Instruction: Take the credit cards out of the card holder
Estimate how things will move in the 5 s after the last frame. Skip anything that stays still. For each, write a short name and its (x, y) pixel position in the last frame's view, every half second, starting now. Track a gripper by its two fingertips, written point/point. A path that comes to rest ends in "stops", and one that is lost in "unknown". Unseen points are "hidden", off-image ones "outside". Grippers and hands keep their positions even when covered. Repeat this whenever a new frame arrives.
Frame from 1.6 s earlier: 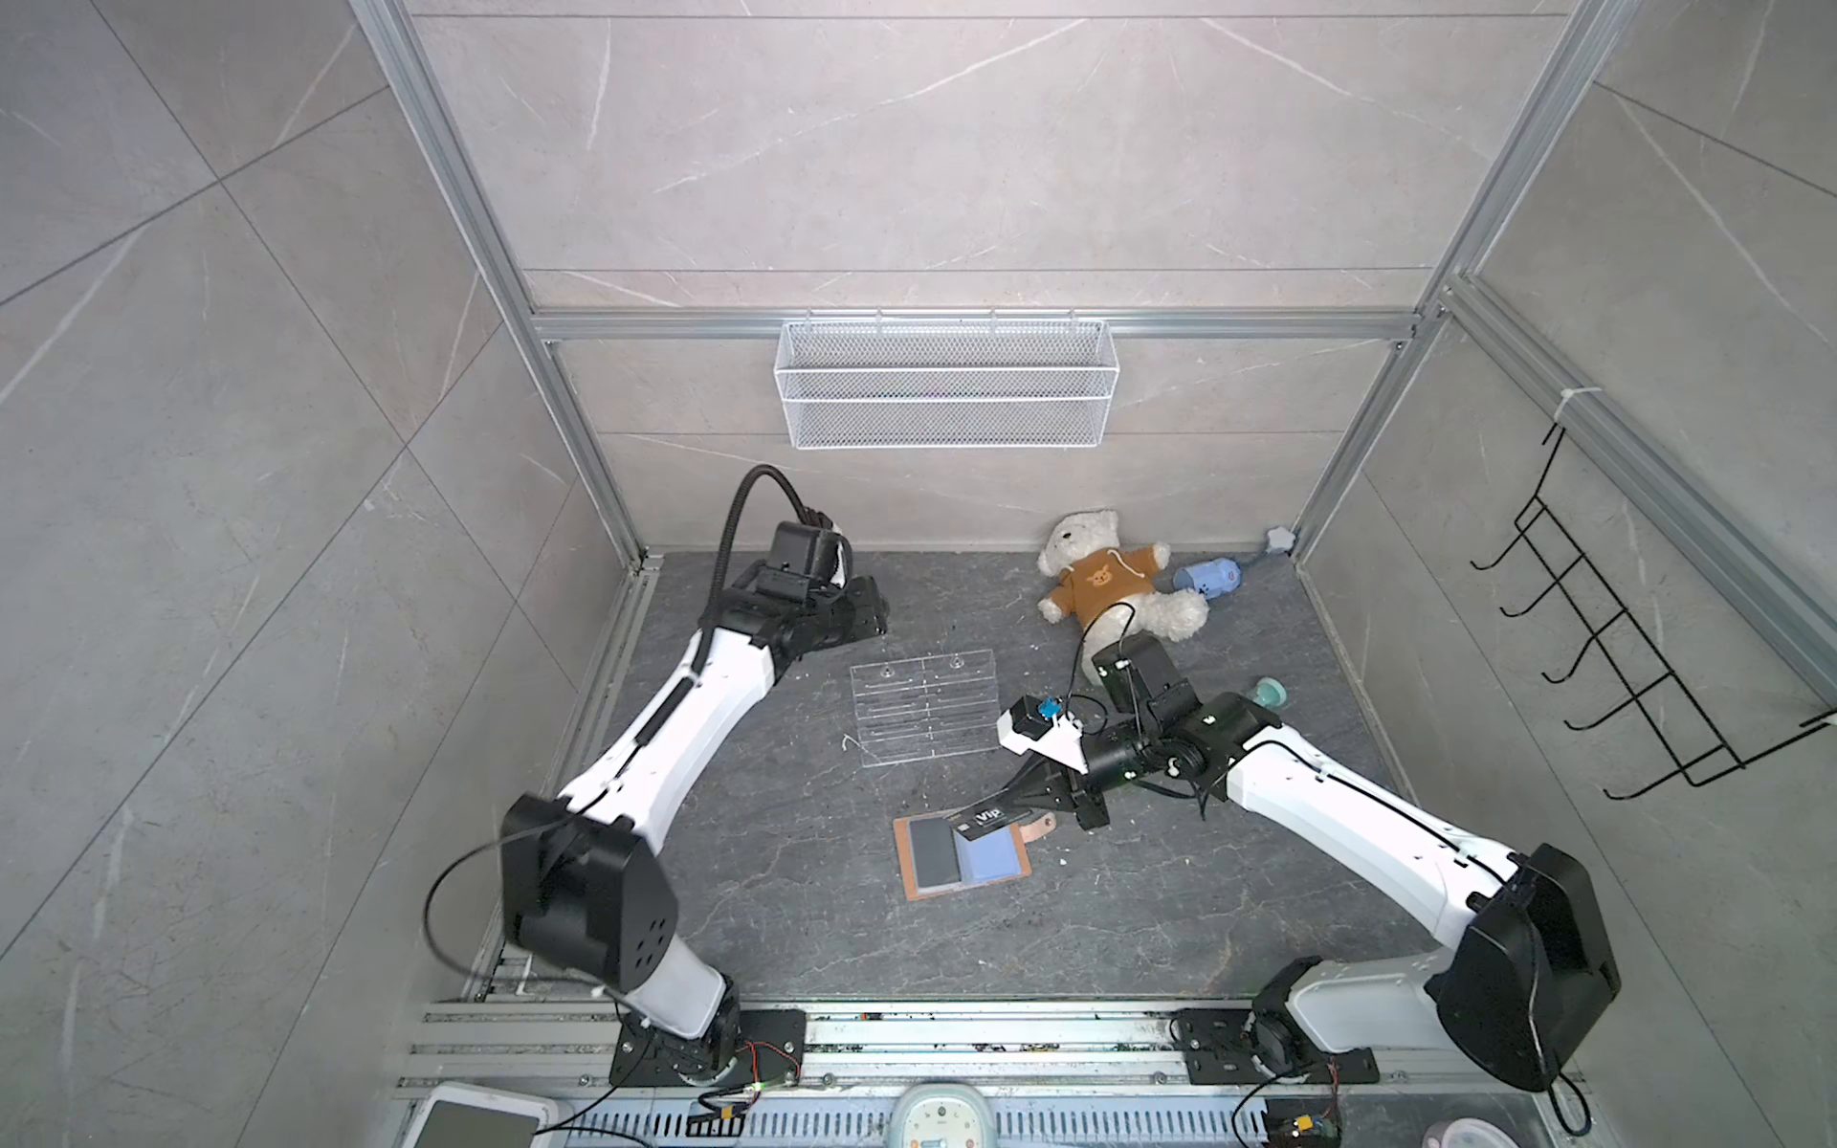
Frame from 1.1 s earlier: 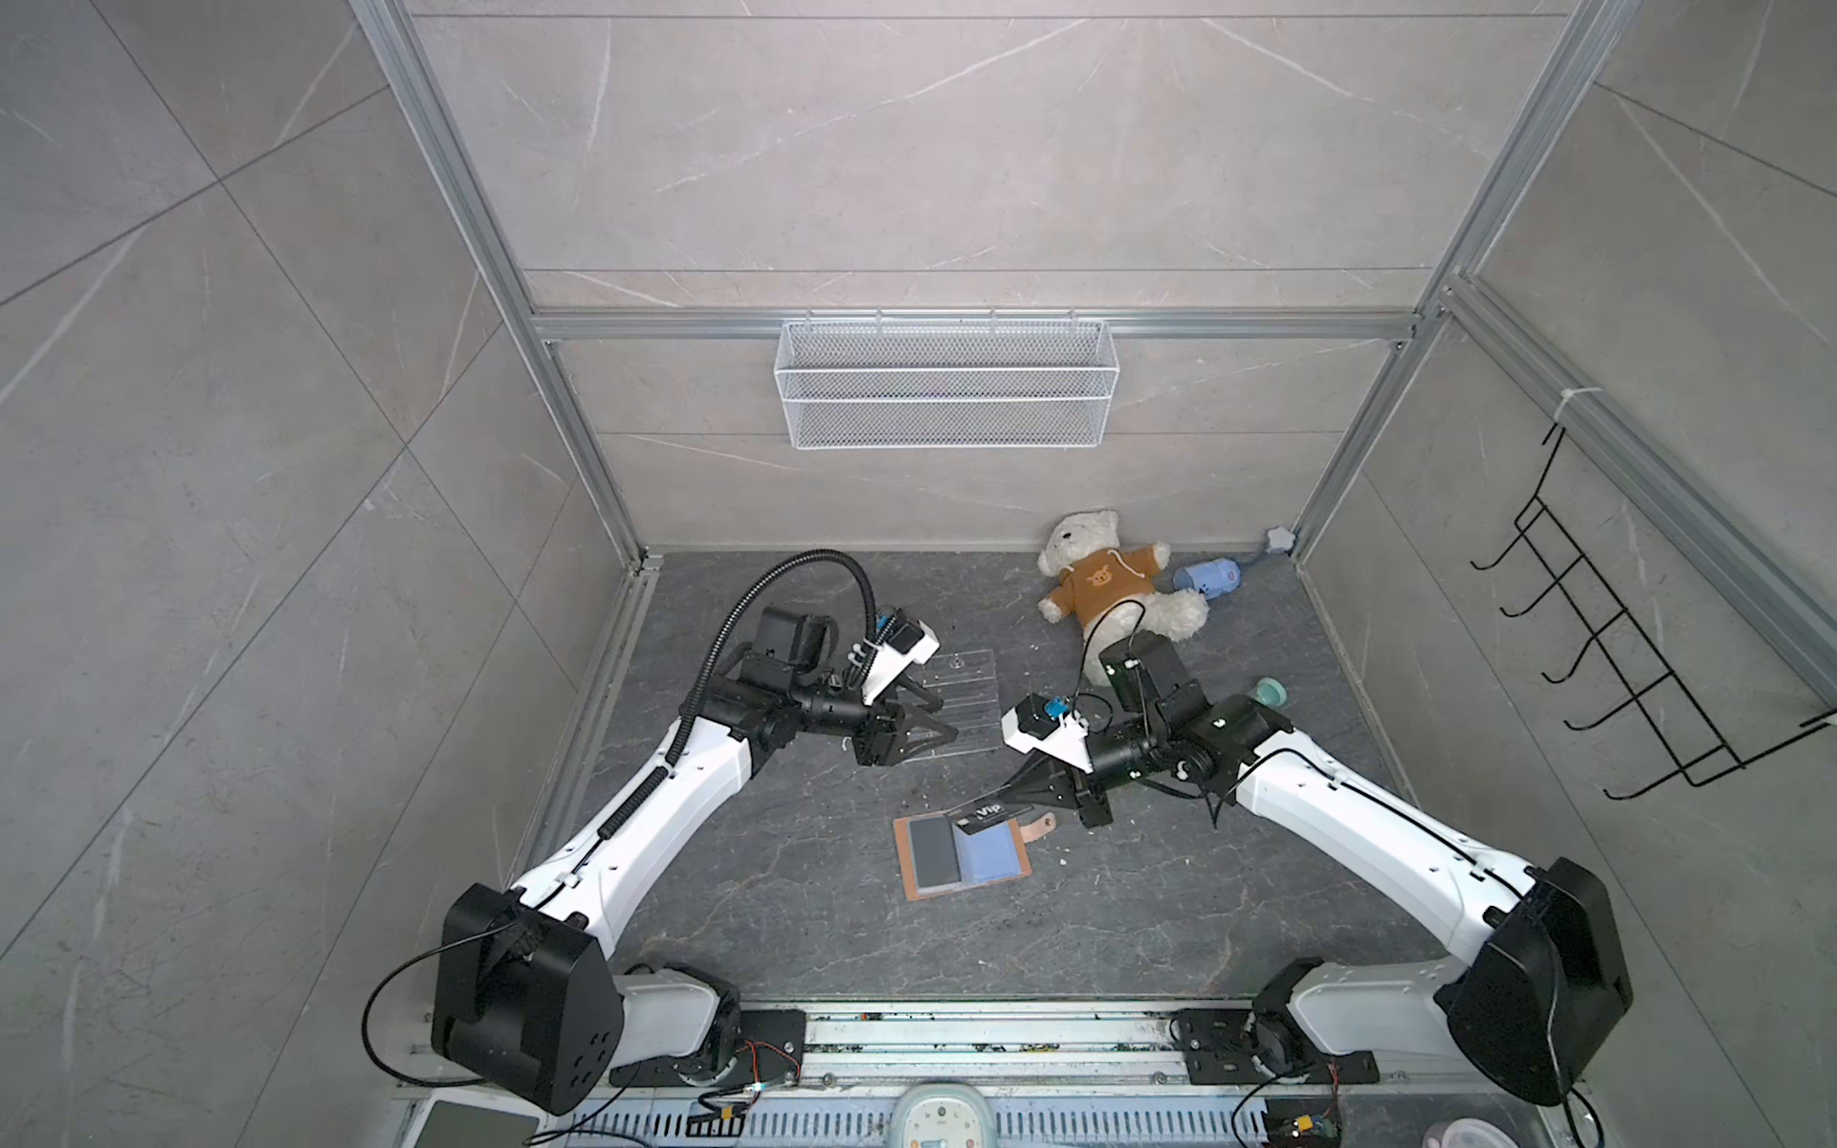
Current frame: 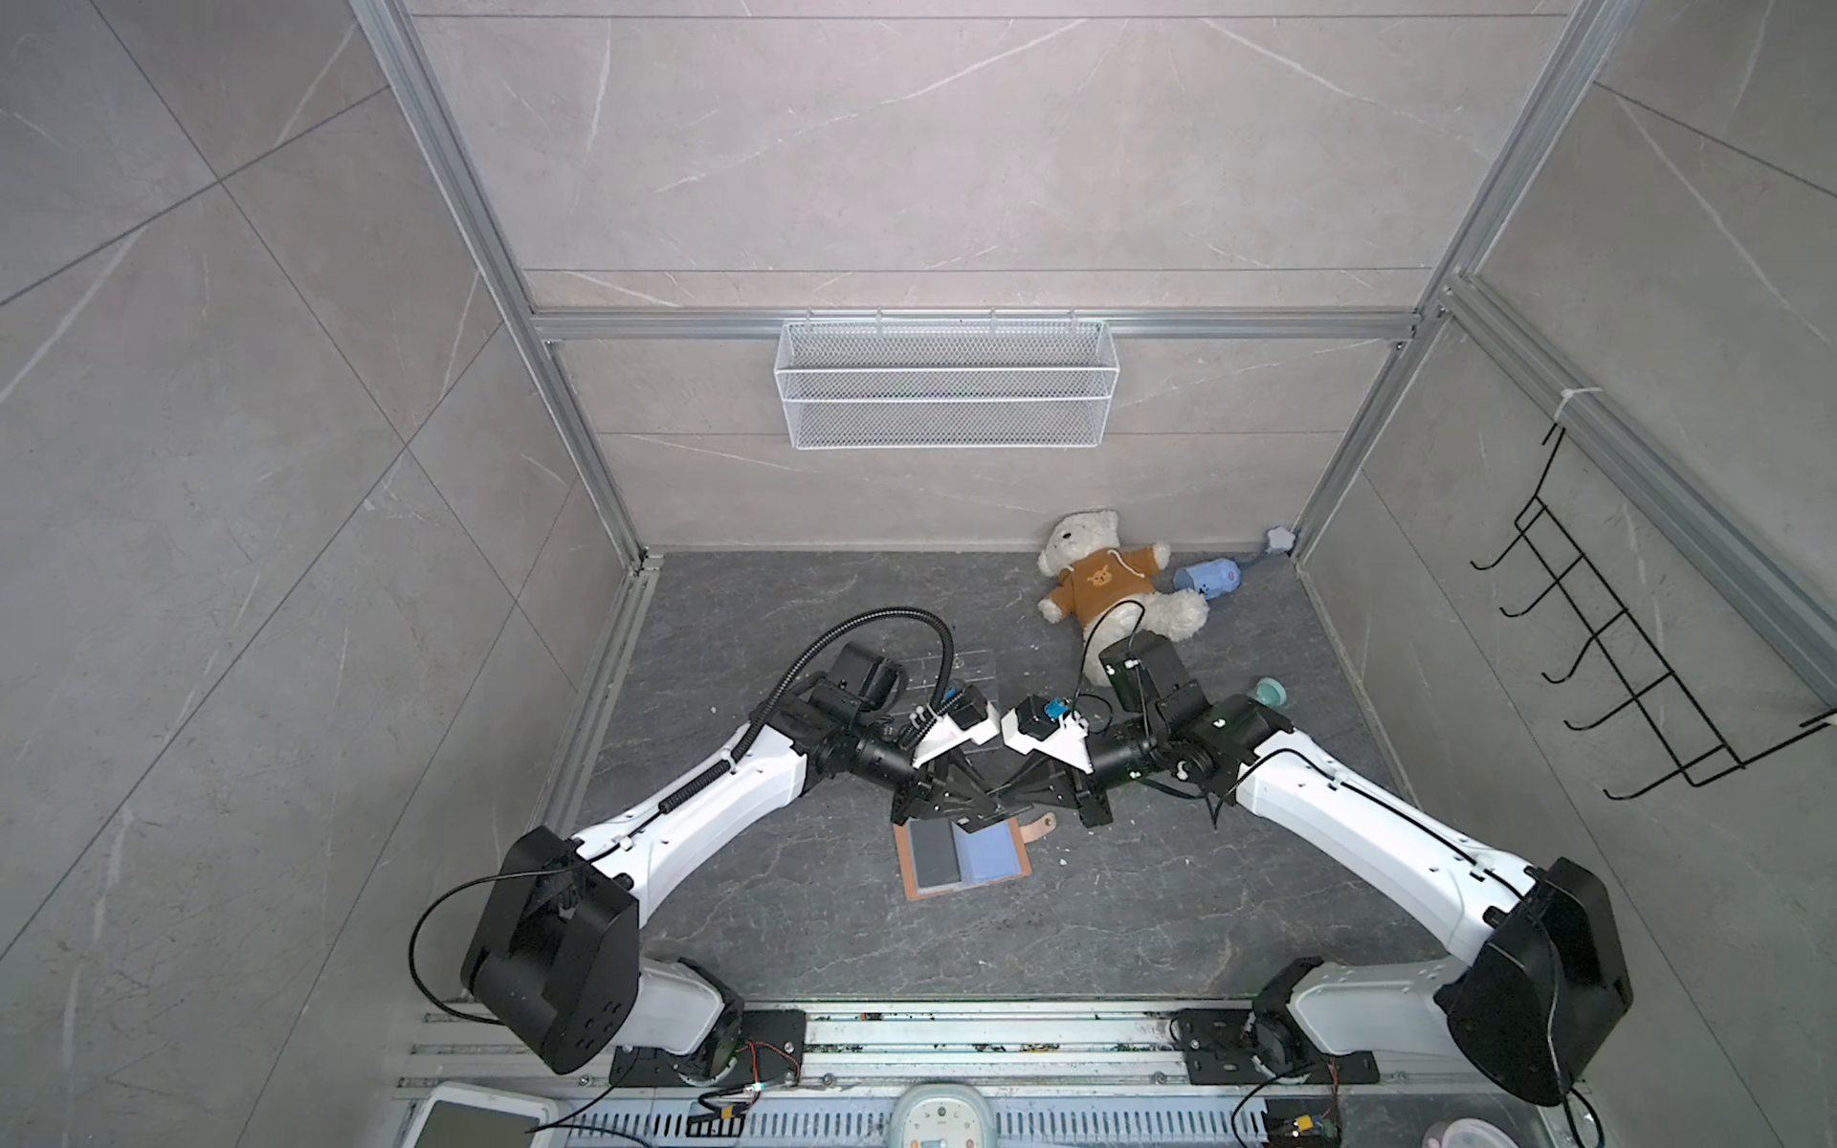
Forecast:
black credit card: (982, 812) (959, 784) (935, 755) (912, 720) (891, 681) (884, 662) stops
left gripper: (979, 789)/(970, 812) (952, 765)/(946, 785) (926, 741)/(922, 757) (900, 709)/(898, 722) (879, 670)/(877, 681) (873, 650)/(870, 662) (873, 646)/(870, 657) (875, 650)/(872, 662) (877, 653)/(875, 665) (885, 646)/(876, 664) (878, 600)/(862, 625)
right gripper: (990, 801)/(999, 812) (1000, 801)/(1012, 812) (1010, 801)/(1025, 812) (1017, 804)/(1033, 815) stops

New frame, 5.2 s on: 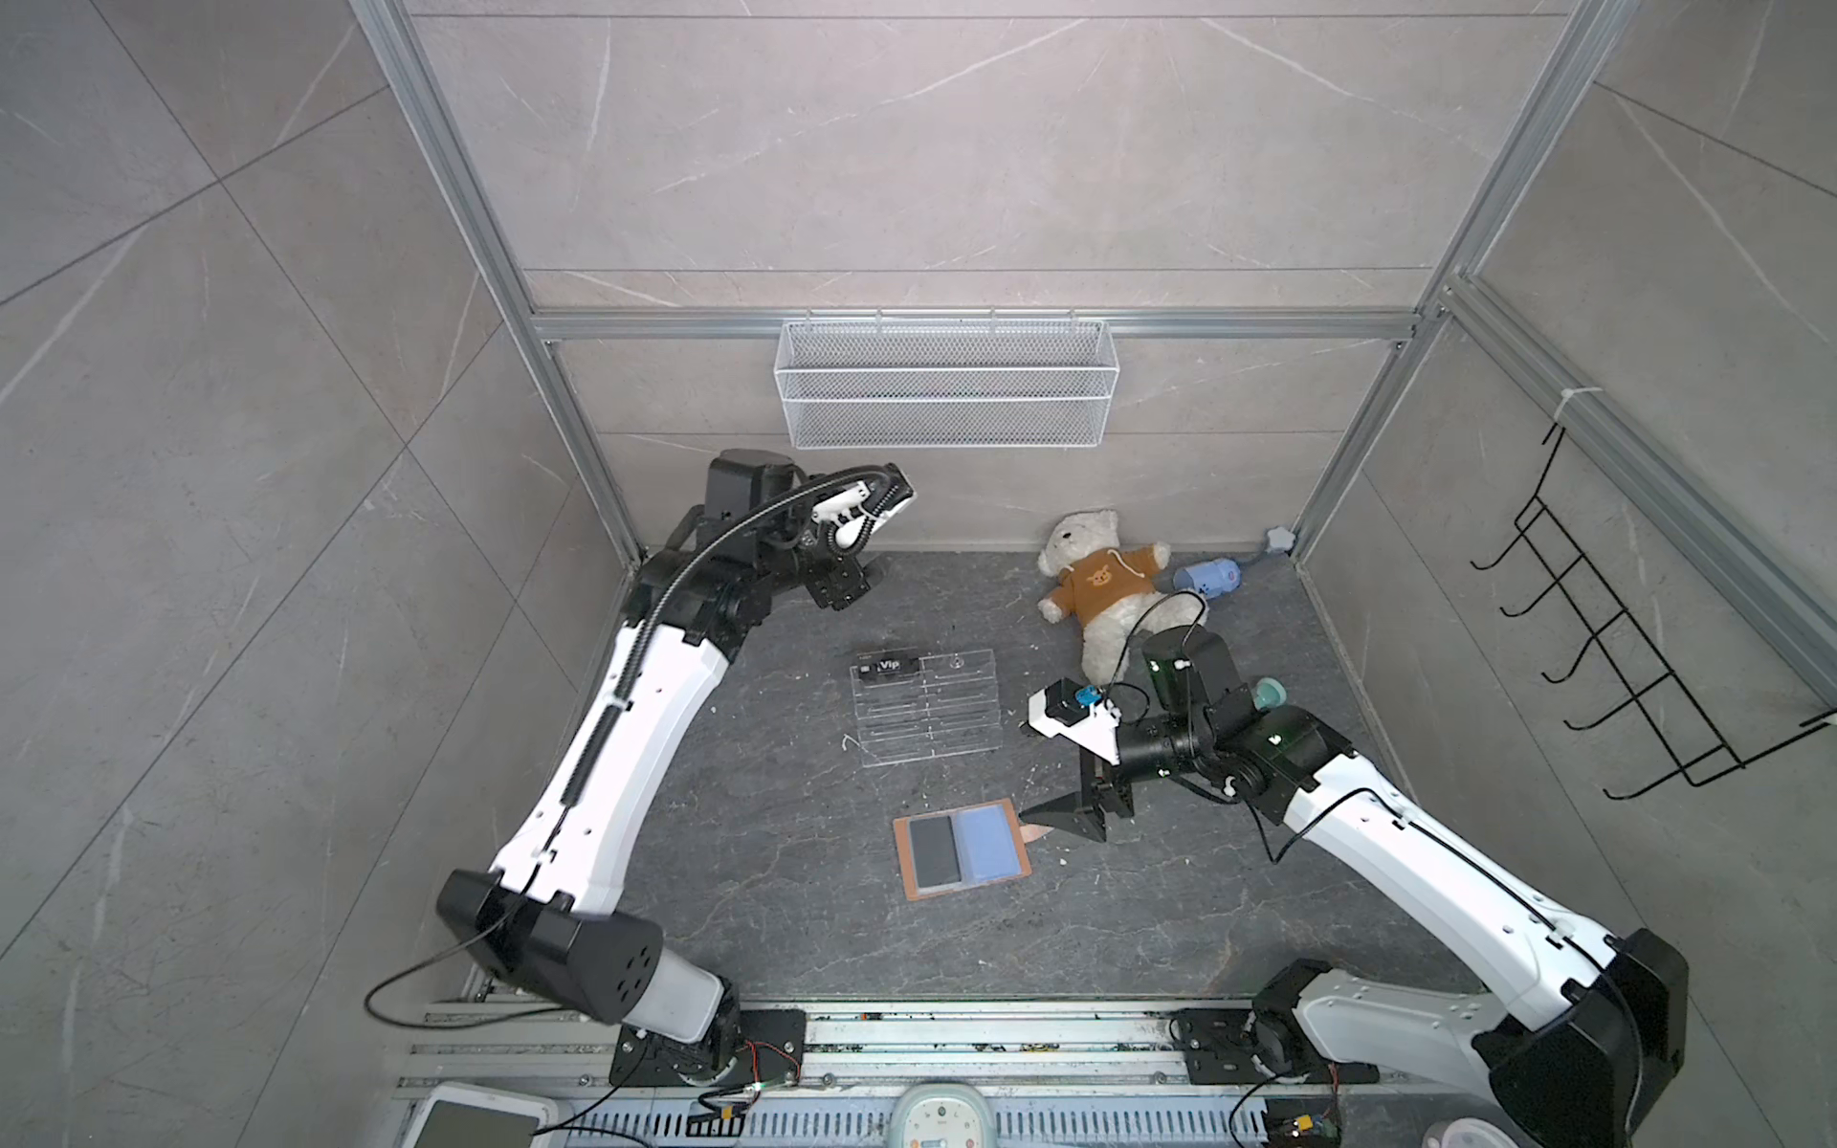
left gripper: (870, 574)/(853, 600) (863, 665)/(838, 716) (864, 729)/(838, 785) (892, 782)/(867, 817) (904, 819)/(880, 850) (908, 830)/(888, 857) (915, 837)/(900, 856) (920, 841)/(908, 854) stops
right gripper: (1019, 812)/(1033, 824) (1057, 726)/(1091, 764) (1091, 667)/(1139, 720) (1056, 723)/(1091, 752) (998, 786)/(1022, 800) (976, 809)/(997, 821) (972, 818)/(989, 830) (969, 824)/(983, 835) stops

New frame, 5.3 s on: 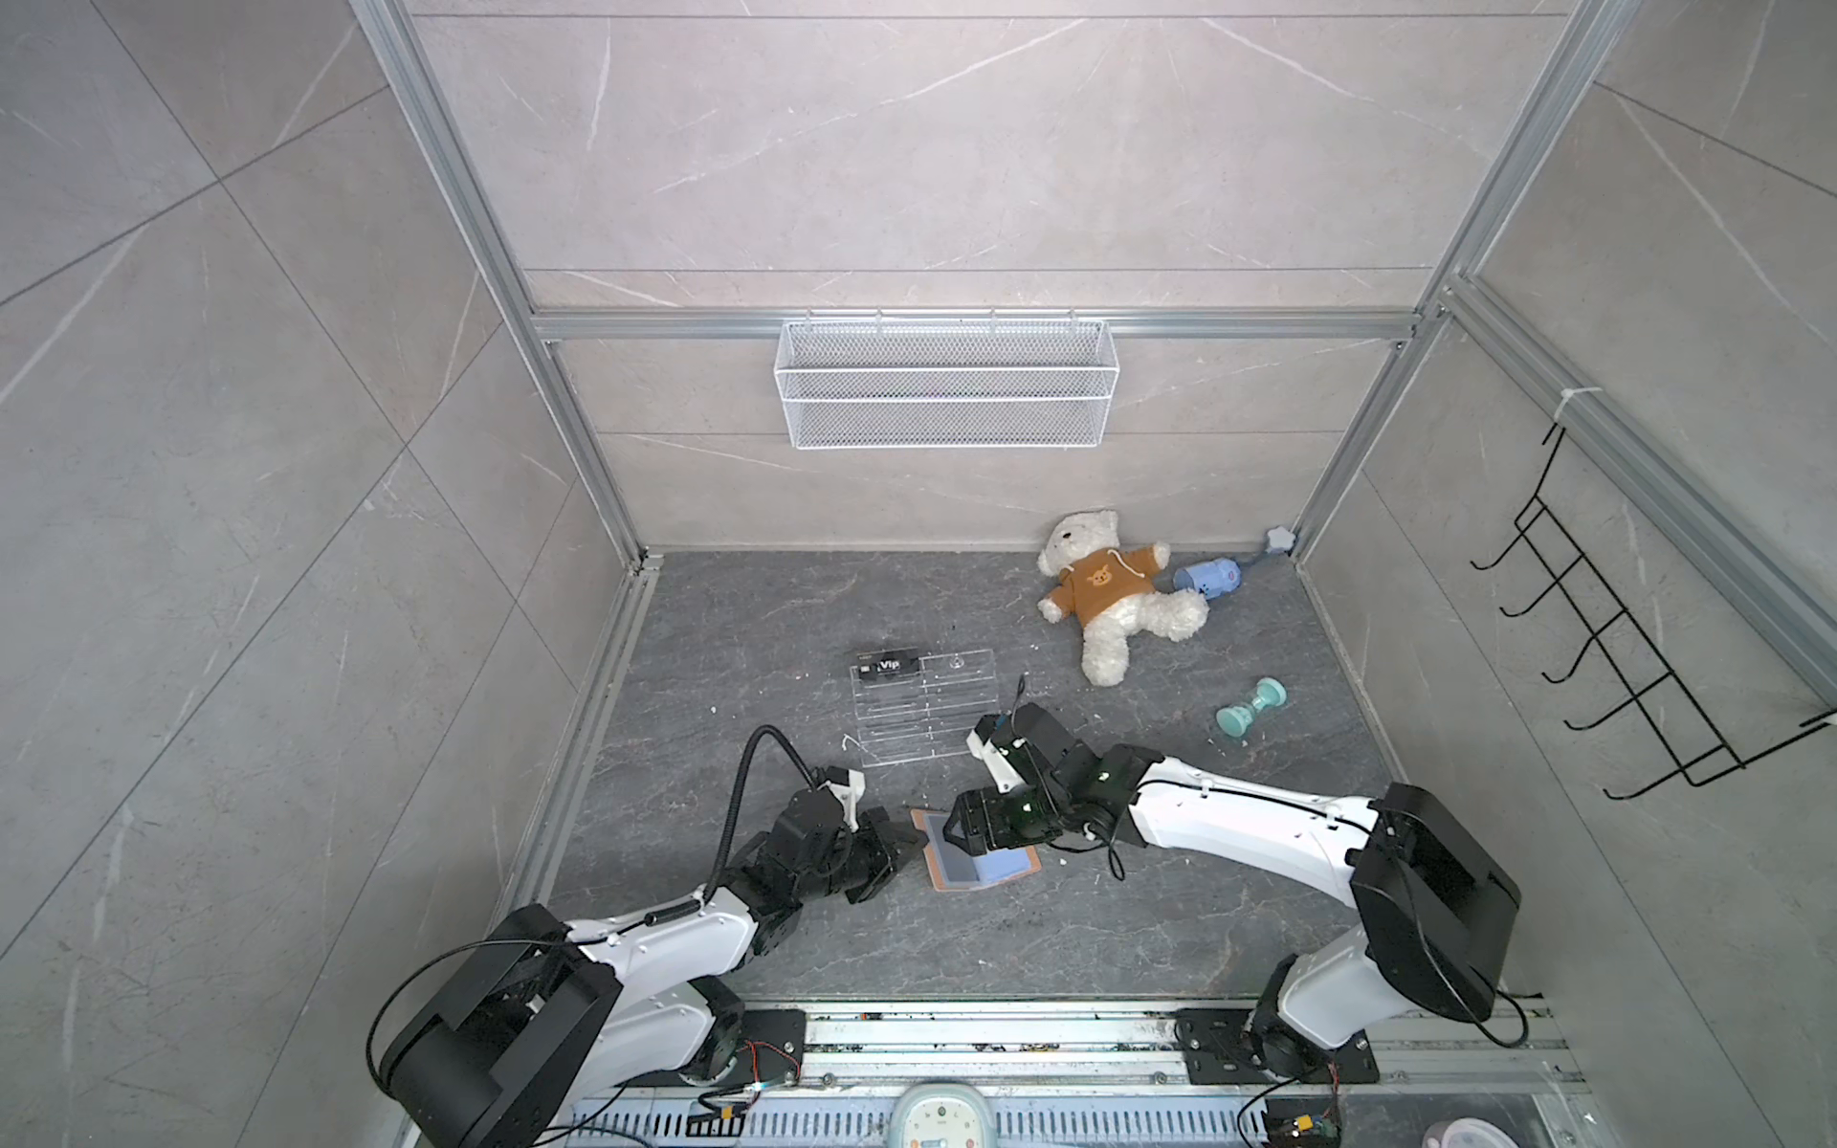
right gripper: (944, 827)/(964, 850) (941, 835)/(958, 862) (939, 842)/(953, 870) (939, 844)/(953, 870) (940, 844)/(954, 869) (945, 844)/(956, 867) (949, 844)/(958, 864) (952, 840)/(963, 860) (959, 829)/(973, 849) (969, 822)/(984, 839) (985, 818)/(1001, 834)

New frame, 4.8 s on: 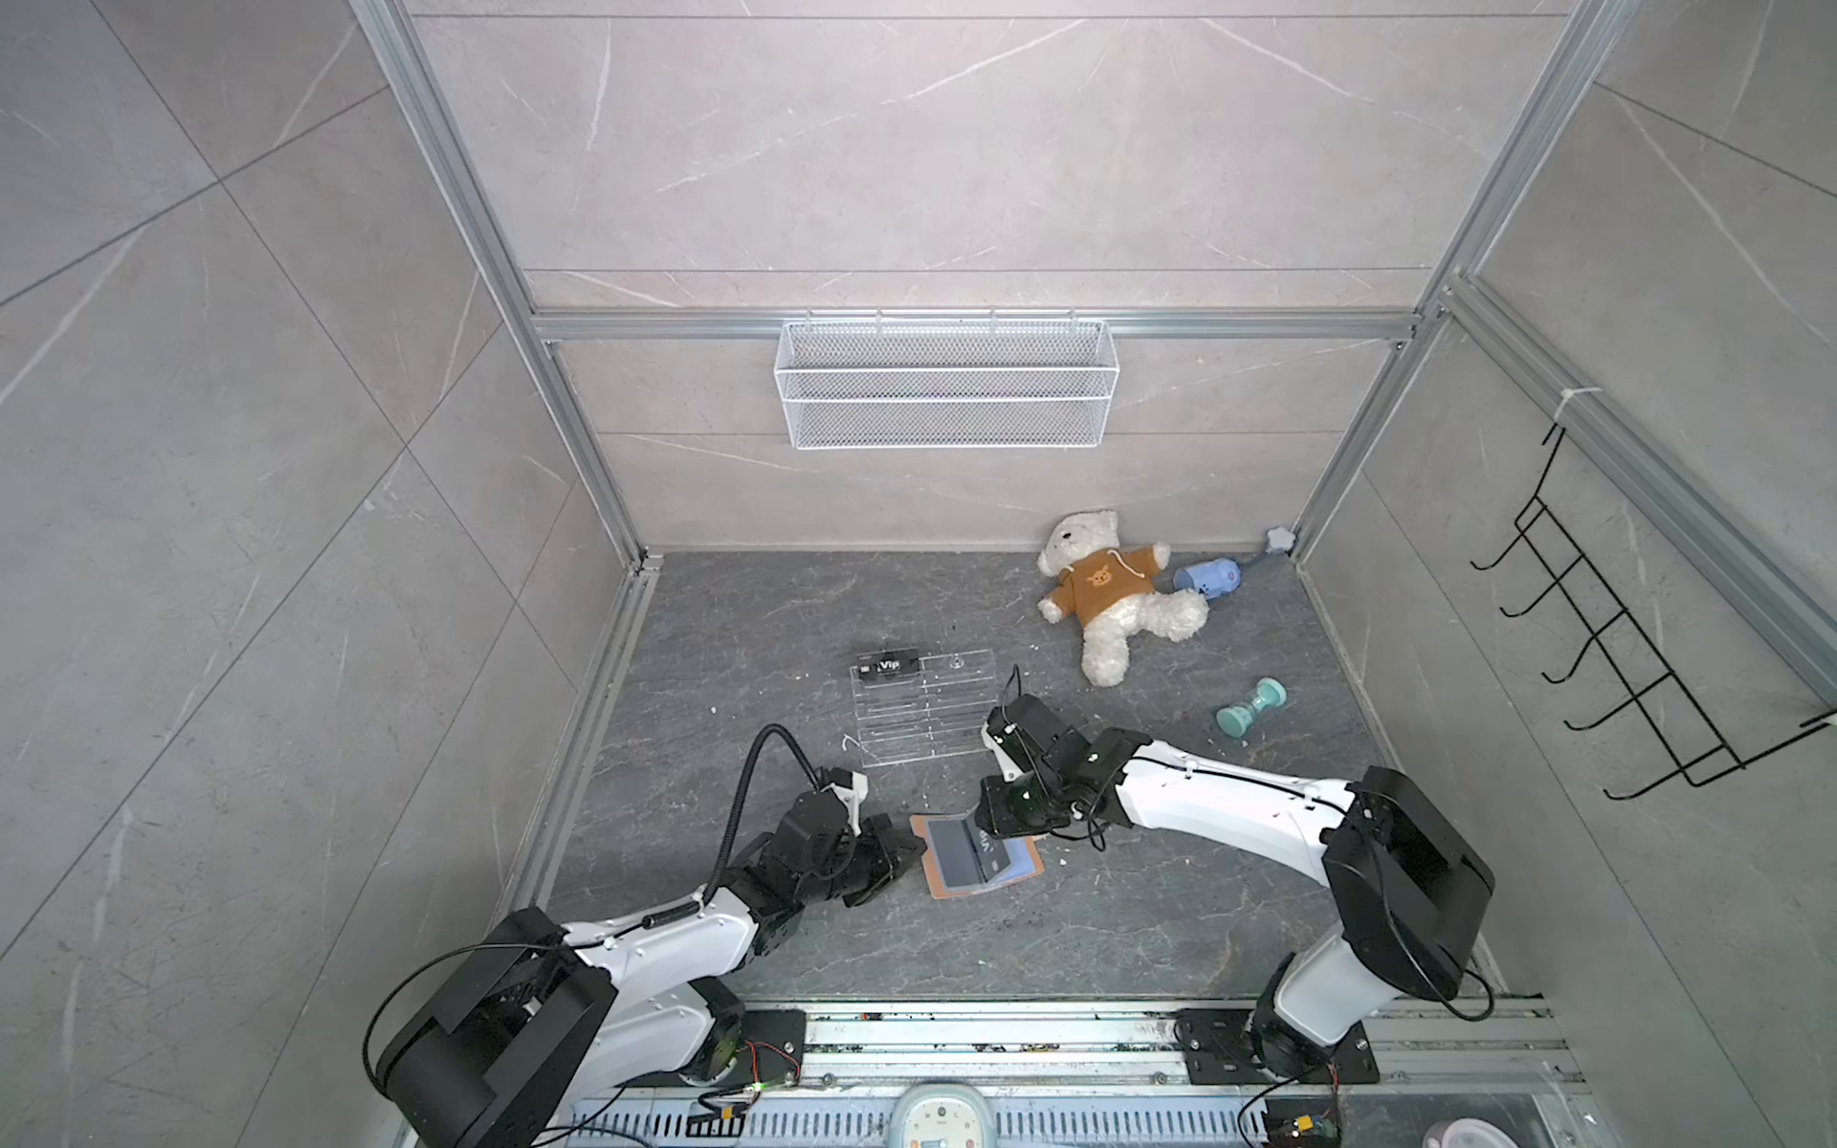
left gripper: (927, 841)/(916, 852) (927, 847)/(916, 858) (930, 821)/(916, 844) (952, 794)/(934, 823) (973, 800)/(954, 828) (975, 825)/(959, 850) (974, 837)/(961, 858) stops
right gripper: (976, 818)/(993, 835) (999, 818)/(1013, 832) (1042, 761)/(1068, 798) (1052, 746)/(1080, 786) (1057, 752)/(1085, 786) (1034, 793)/(1054, 815) (1020, 817)/(1037, 833) (1013, 828)/(1029, 844) (1007, 838)/(1022, 852) stops

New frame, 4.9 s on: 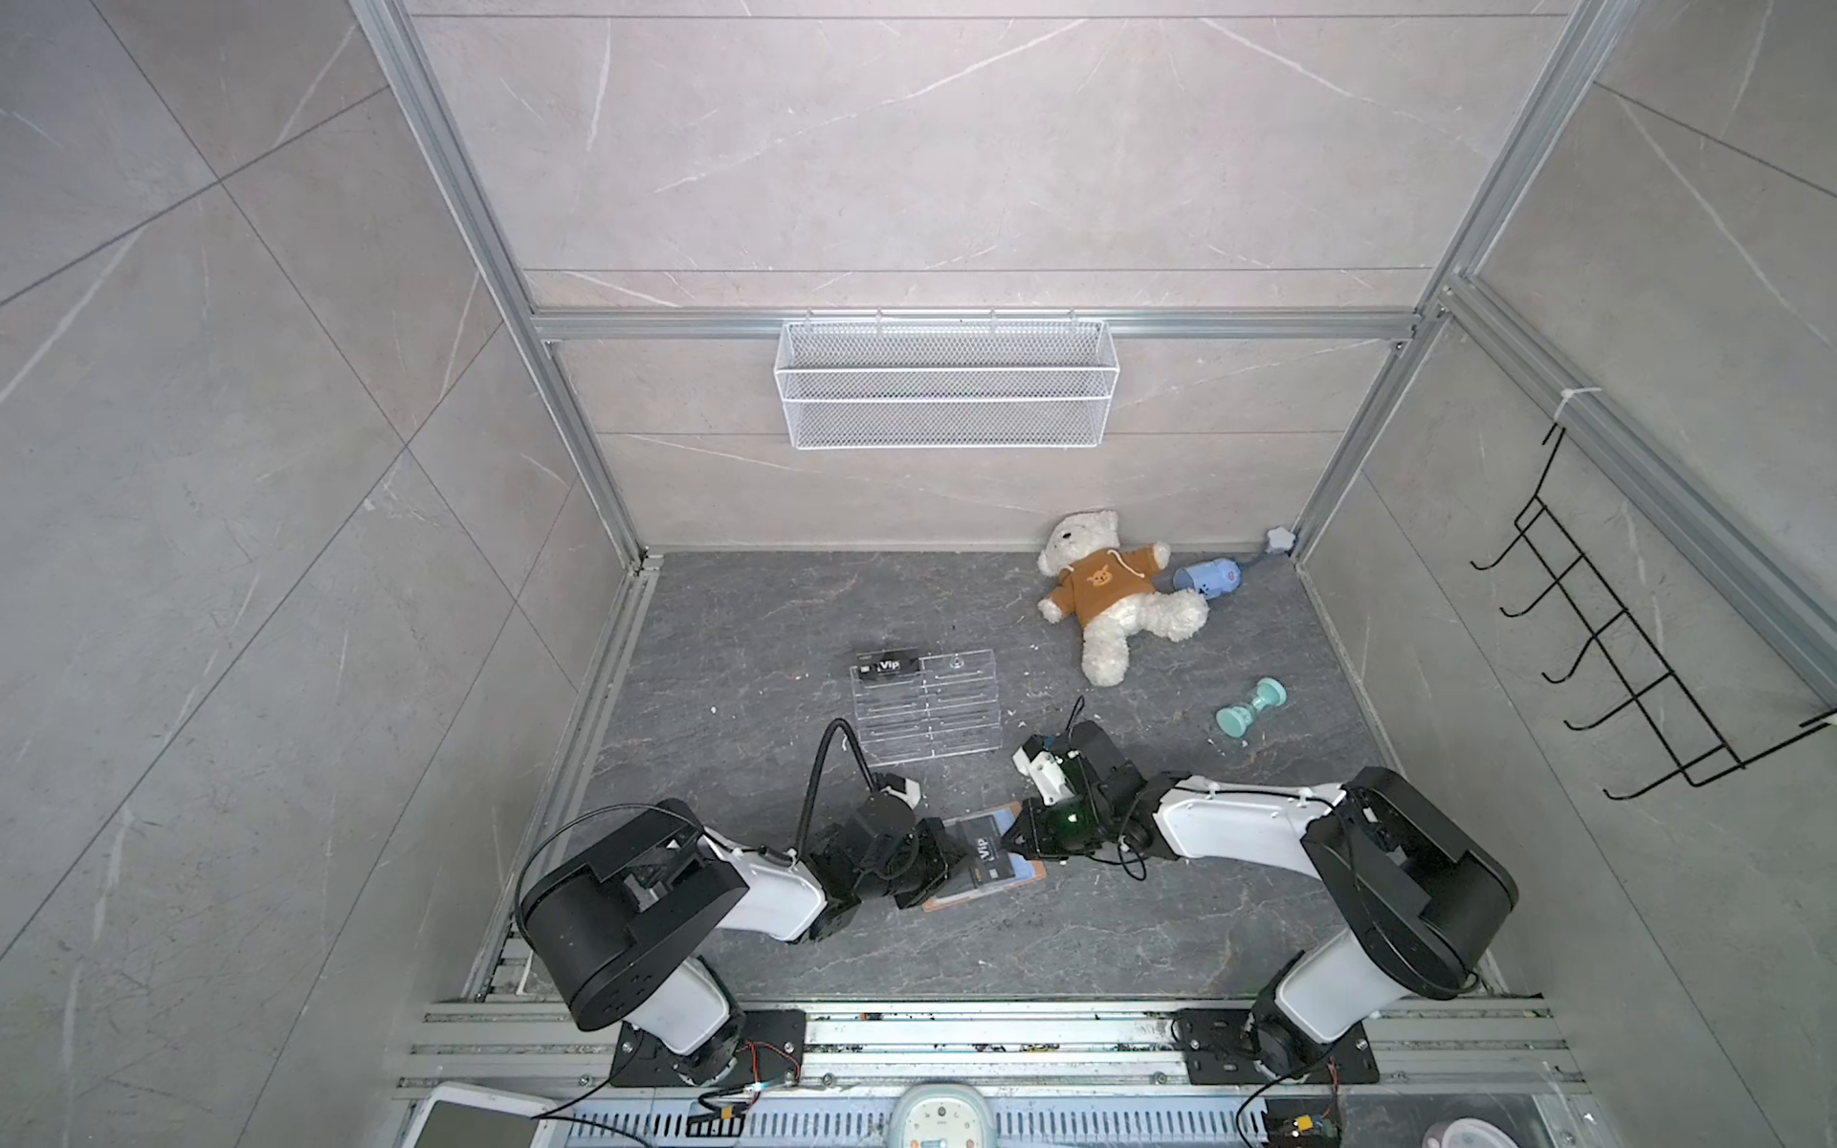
black credit card: (982, 852) (975, 852) (968, 853) (958, 854) (950, 855) (950, 857) (950, 858) (950, 858) (948, 856) (952, 838) (946, 838)
right gripper: (1002, 838)/(1016, 852) (1000, 838)/(1016, 852) (997, 836)/(1017, 852) (990, 828)/(1020, 847) (984, 823)/(1020, 845) (980, 838)/(1009, 856) (977, 852)/(998, 867) (976, 855)/(996, 870) (979, 848)/(1001, 866) (993, 817)/(1024, 848) (1007, 799)/(1046, 842)

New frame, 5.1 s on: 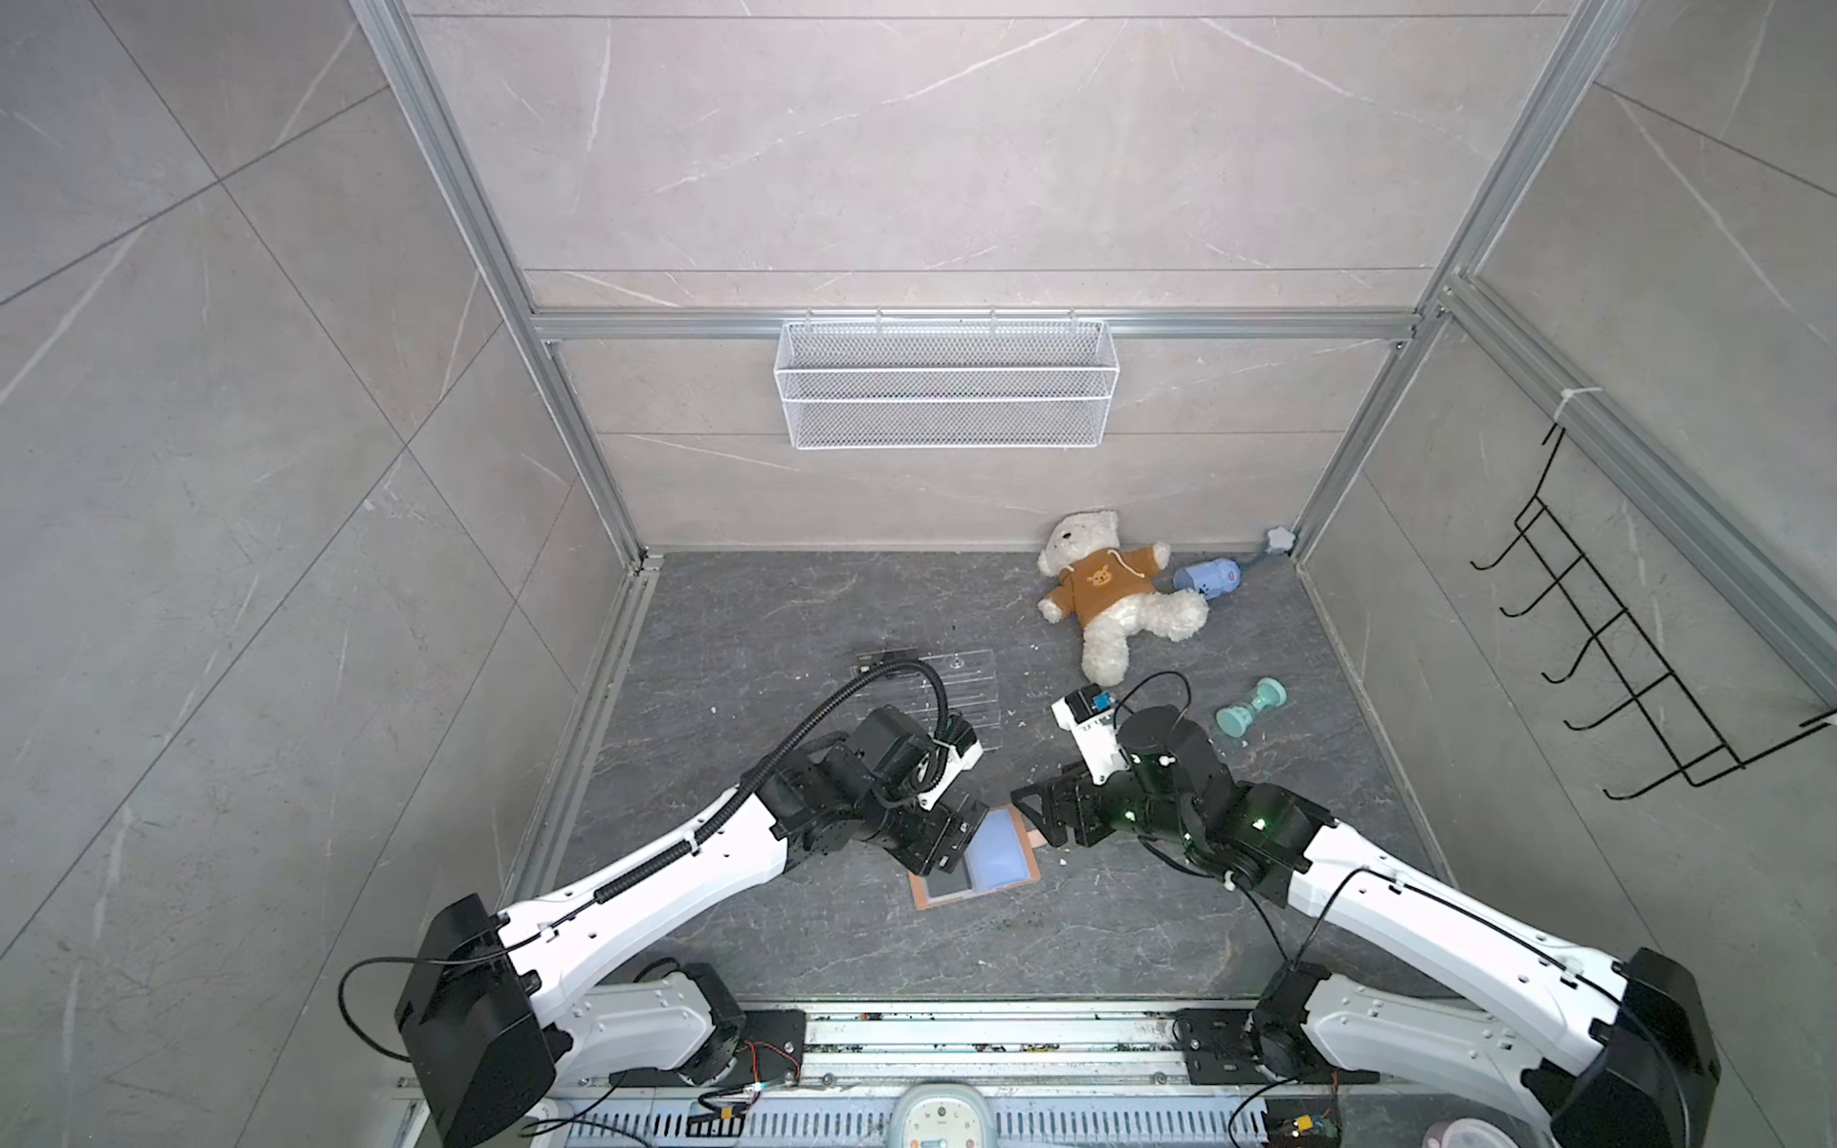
black credit card: (944, 838) (939, 838) (924, 827) (927, 810) (933, 759) (920, 705) (900, 680) (885, 670) stops
left gripper: (941, 829)/(933, 841) (936, 827)/(927, 838) (921, 815)/(913, 827) (924, 798)/(915, 810) (930, 747)/(921, 759) (917, 694)/(909, 705) (898, 668)/(889, 680) (882, 658)/(873, 670) stops
right gripper: (1010, 795)/(1051, 841) (1028, 795)/(1082, 852) (1030, 795)/(1088, 855) (1033, 797)/(1090, 858) (1035, 792)/(1091, 854) (1029, 786)/(1082, 847) (1019, 784)/(1069, 842) (1009, 784)/(1058, 839) stops

